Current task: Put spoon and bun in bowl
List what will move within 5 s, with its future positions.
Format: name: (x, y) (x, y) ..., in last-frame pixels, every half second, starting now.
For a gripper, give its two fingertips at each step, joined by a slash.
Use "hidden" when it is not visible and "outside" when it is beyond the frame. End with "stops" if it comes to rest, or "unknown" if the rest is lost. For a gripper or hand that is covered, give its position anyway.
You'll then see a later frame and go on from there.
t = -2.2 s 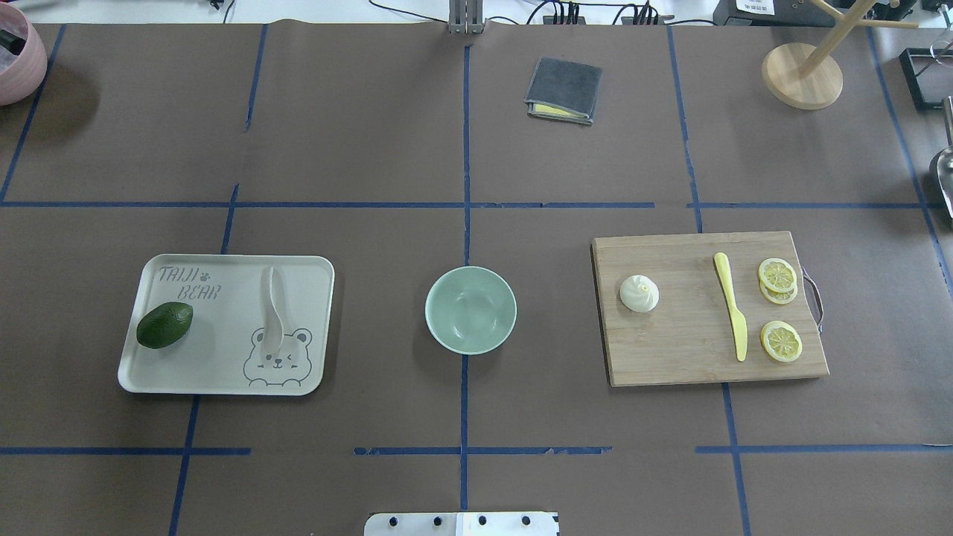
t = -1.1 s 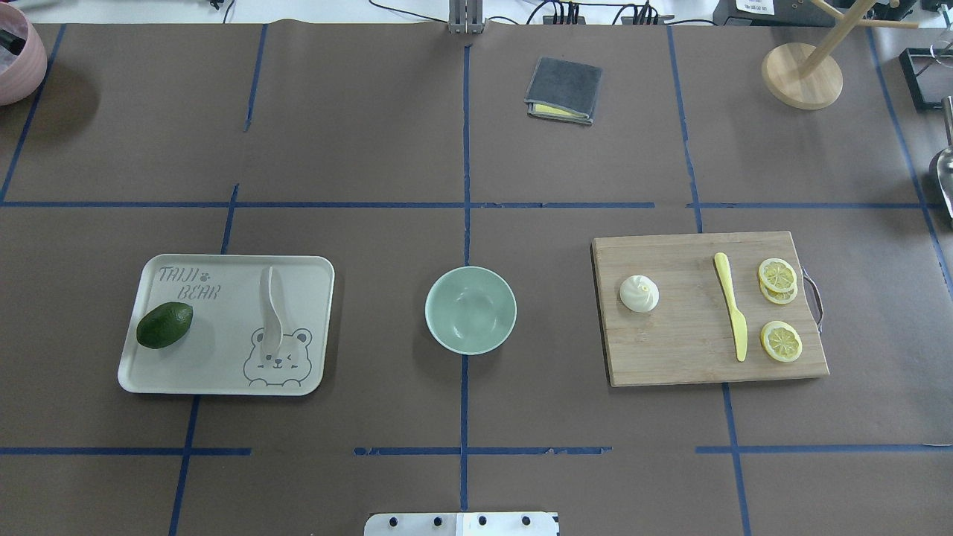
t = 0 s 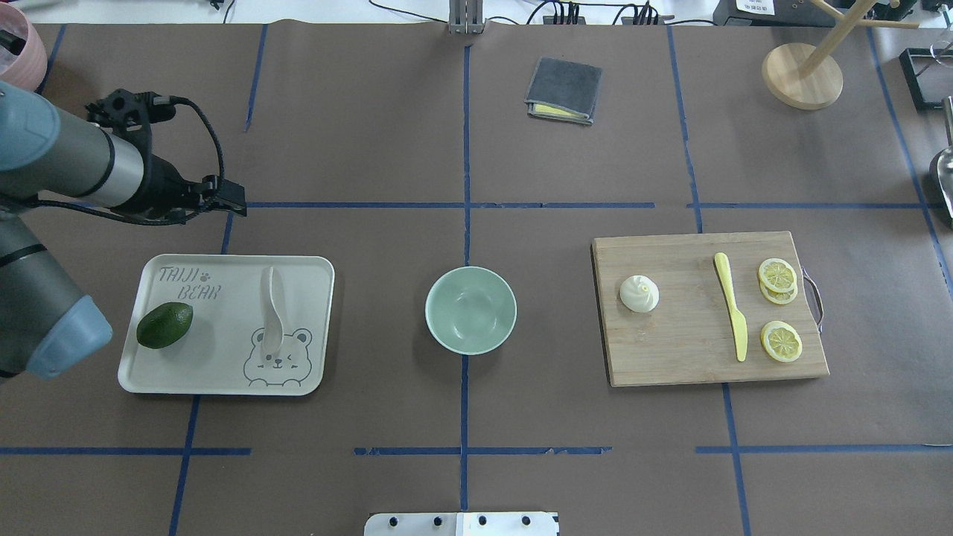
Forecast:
white ceramic spoon: (274, 314) (274, 314) (274, 314) (274, 314) (274, 314) (270, 311) (286, 302) (316, 289) (352, 278) (421, 273) (434, 278)
robot's left gripper: (186, 216)/(242, 210) (233, 267)/(288, 258) (245, 290)/(295, 283) (248, 302)/(292, 296) (257, 303)/(285, 299) (267, 301)/(278, 299) (260, 289)/(271, 287) (299, 263)/(309, 260) (374, 245)/(384, 240) (407, 249)/(416, 243) (420, 247)/(429, 241)
robot's right gripper: outside (908, 159)/outside (858, 161)/(912, 168) (819, 173)/(875, 180) (806, 178)/(862, 185) (803, 180)/(859, 186) (780, 193)/(836, 200) (709, 209)/(765, 217) (643, 252)/(699, 259) (619, 293)/(674, 296) (620, 305)/(669, 307)

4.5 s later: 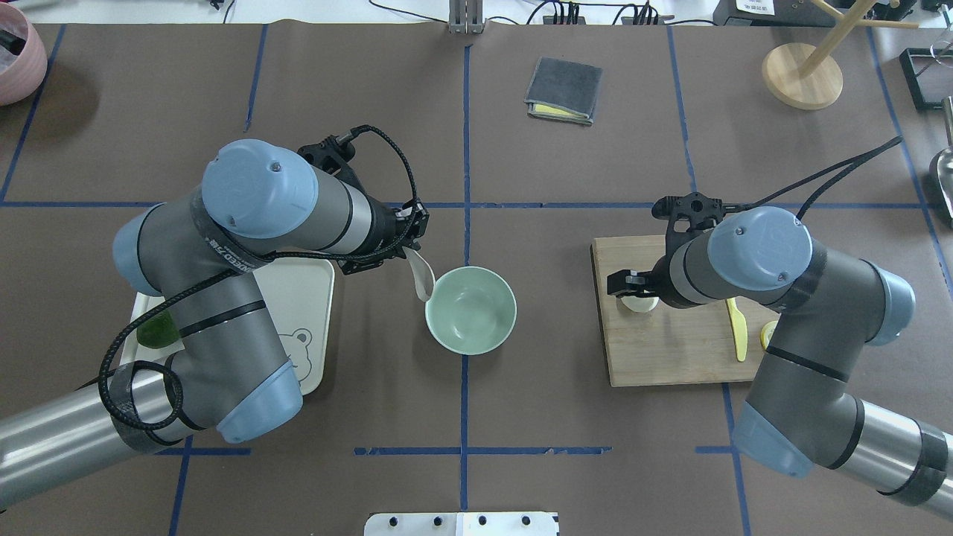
white ceramic spoon: (420, 272) (433, 277) (446, 282) (460, 288) (470, 296) (469, 296) (468, 296) (468, 296) (468, 296) (464, 297) (458, 299)
white steamed bun: (639, 293) (642, 291) (644, 289) (646, 278) (643, 263) (625, 254) (590, 251) (526, 269) (494, 285) (485, 299) (483, 313)
robot's left gripper: (406, 249)/(415, 243) (420, 247)/(429, 241) (430, 262)/(438, 256) (448, 270)/(456, 263) (457, 278)/(465, 271) (430, 273)/(469, 244) (358, 238)/(413, 210) (244, 175)/(306, 159) (107, 114)/(176, 111) (42, 95)/(114, 102) outside/(47, 92)
robot's right gripper: (620, 292)/(675, 294) (619, 305)/(670, 307) (634, 303)/(655, 303) (639, 290)/(651, 291) (634, 274)/(647, 275) (622, 267)/(635, 268) (584, 265)/(597, 266) (515, 284)/(530, 287) (482, 303)/(500, 306) (457, 305)/(505, 312) (474, 293)/(537, 301)

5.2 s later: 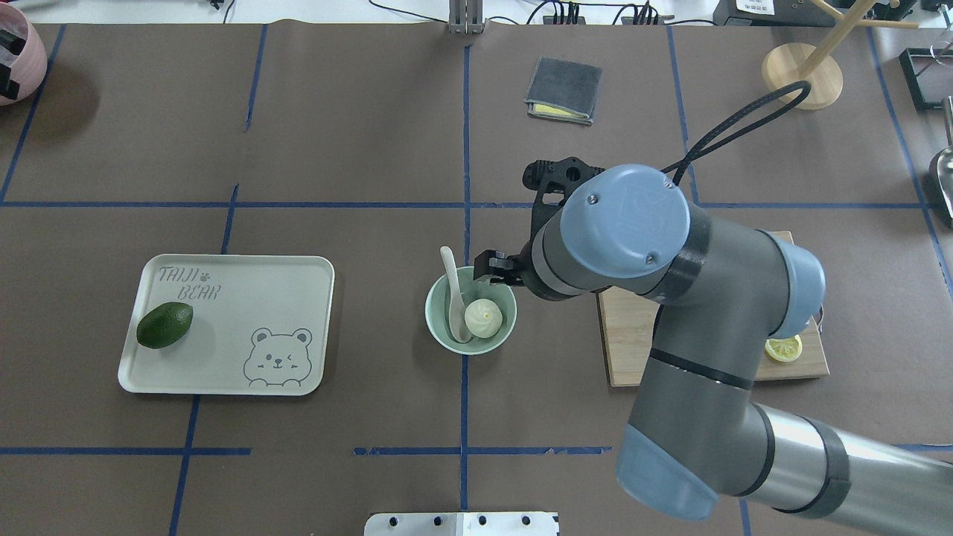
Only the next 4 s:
robot's left gripper: outside/(8, 92) outside outside outside stops
robot's right gripper: (498, 277)/(563, 283) (644, 208)/(709, 205) (833, 165)/(894, 156) outside outside outside outside stops

